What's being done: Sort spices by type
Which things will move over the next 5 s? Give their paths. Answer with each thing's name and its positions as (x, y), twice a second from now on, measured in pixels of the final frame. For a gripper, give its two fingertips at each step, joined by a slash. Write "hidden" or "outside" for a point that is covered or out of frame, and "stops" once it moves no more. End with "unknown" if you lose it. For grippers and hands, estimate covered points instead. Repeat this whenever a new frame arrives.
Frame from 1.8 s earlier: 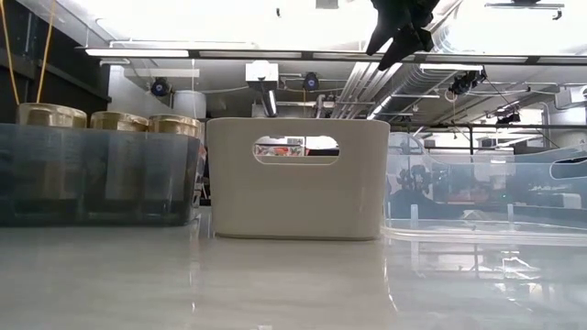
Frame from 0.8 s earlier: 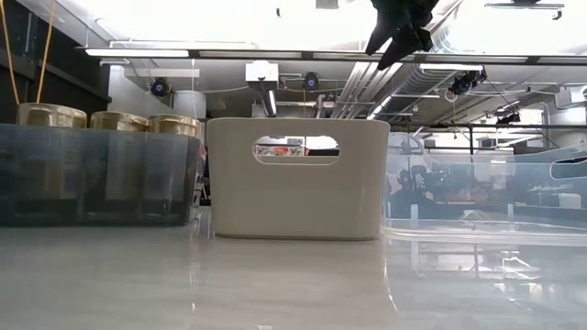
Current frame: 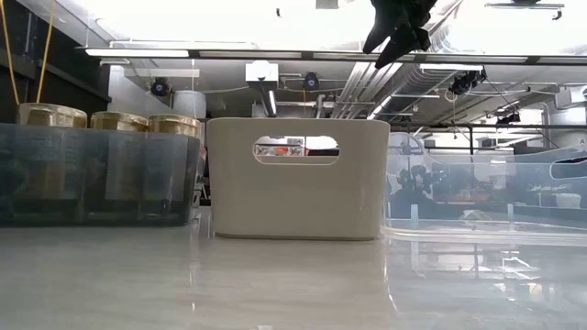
teal cloth: hidden (6, 207) (37, 142) (49, 125) (87, 128) (95, 137) (104, 145) (110, 147) (112, 147) (112, 148) (95, 143)
glass spice bottle with white label: hidden hidden (26, 20) hidden hidden hidden (108, 6) (127, 6) (138, 5) (136, 5) (141, 8)
robot's right gripper: (367, 54)/(377, 67) (367, 53)/(377, 67) (367, 51)/(376, 66) (363, 38)/(370, 58) (335, 22)/(335, 53) outside/(279, 25) outside outside outside outside outside

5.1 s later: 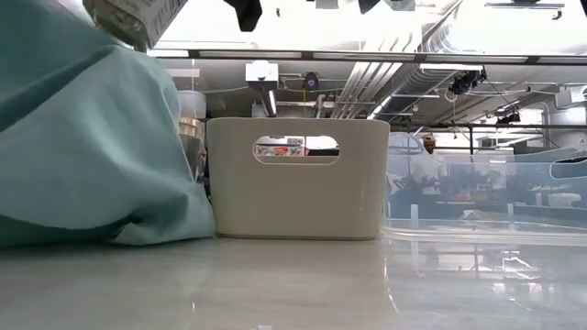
teal cloth: (92, 142) (91, 151) (90, 160) (67, 166) (39, 177) (36, 177) (37, 182) stops
glass spice bottle with white label: (142, 9) (204, 6) (266, 3) (296, 13) (303, 60) (273, 136) (268, 174) (271, 177) stops
robot's left gripper: outside outside (145, 63)/(145, 63) (24, 130)/(24, 130) outside outside outside outside outside (142, 10)/(143, 5) (228, 33)/(234, 22)
robot's right gripper: outside outside outside outside (313, 6)/(306, 27) (263, 108)/(261, 119) (250, 125)/(251, 134) (250, 108)/(254, 124) (268, 45)/(271, 68) (330, 15)/(330, 51) outside/(561, 39)

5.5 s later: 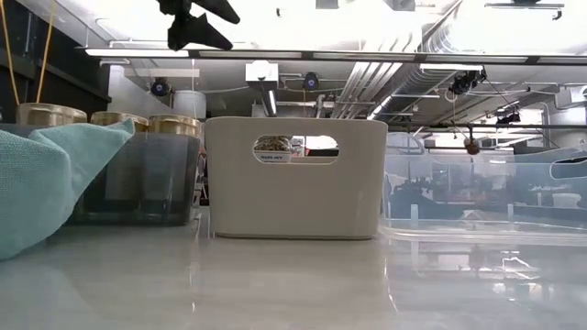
glass spice bottle with white label: hidden hidden hidden hidden hidden hidden (504, 2) (416, 3) (371, 3) (355, 2) (351, 2)
robot's left gripper: (232, 47)/(238, 23) (231, 47)/(239, 22) (231, 48)/(239, 22) (230, 48)/(238, 24) (228, 51)/(236, 26) (228, 51)/(236, 27) outside outside outside outside outside
robot's right gripper: outside outside outside outside outside outside outside (396, 1)/(391, 14) (370, 14)/(370, 21) outside/(346, 6) outside/(341, 3)

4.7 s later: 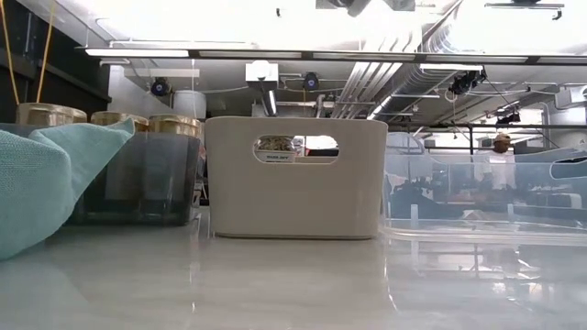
glass spice bottle with white label: (350, 2) (352, 2) (293, 8) hidden hidden hidden hidden hidden hidden (358, 91) (349, 126)
robot's left gripper: outside outside outside outside outside outside outside outside (251, 1)/outside (223, 45)/outside (217, 69)/(228, 31)
robot's right gripper: outside/(341, 1) outside/(340, 2) outside/(367, 9) outside/(387, 17) outside outside outside outside outside (356, 91)/(356, 99) (344, 131)/(341, 133)

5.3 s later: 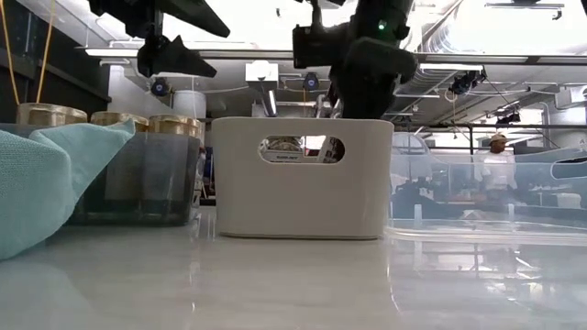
glass spice bottle with white label: (283, 178) (272, 178) stops
glass spice bottle with white label: (343, 147) (325, 158) (321, 168) (319, 173) (317, 175) stops
robot's left gripper: (216, 73)/(227, 36) (214, 72)/(225, 34) (214, 72)/(225, 34) (214, 73)/(225, 34) (210, 78)/(221, 42) (226, 35)/outside (236, 23)/outside (249, 33)/outside (250, 31)/outside stops
robot's right gripper: (340, 157)/(336, 155) (321, 152)/(319, 151) (320, 152)/(319, 151) (308, 144)/(308, 144) (335, 100)/(334, 105) (373, 54)/(375, 64) (570, 25)/(574, 54) outside outside outside (533, 11)/(557, 37)

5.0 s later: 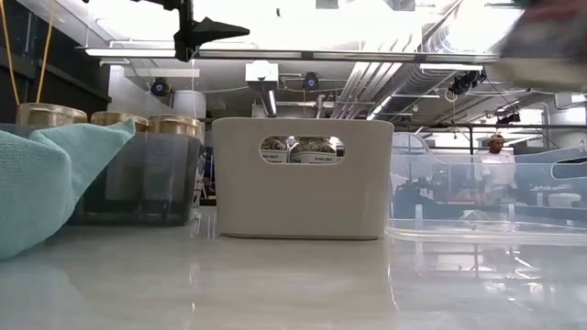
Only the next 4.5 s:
red smoked paprika tin: (552, 44) (470, 110) (519, 154) (516, 180) (515, 181) (515, 182) (515, 182) (517, 182) (523, 182) (523, 182)
robot's left gripper: (250, 30)/outside (250, 31)/outside (250, 29)/outside (250, 29)/outside (249, 32)/outside (247, 38)/outside (247, 40)/outside (246, 41)/outside (244, 46)/outside (246, 41)/outside
robot's right gripper: (533, 11)/(557, 37) (447, 107)/(464, 111) (494, 154)/(515, 153) (474, 159)/(509, 156) (440, 104)/(467, 110) (463, 118)/(463, 118) (460, 147)/(459, 147) (460, 158)/(460, 158) (473, 159)/(473, 159) (431, 122)/(431, 122)

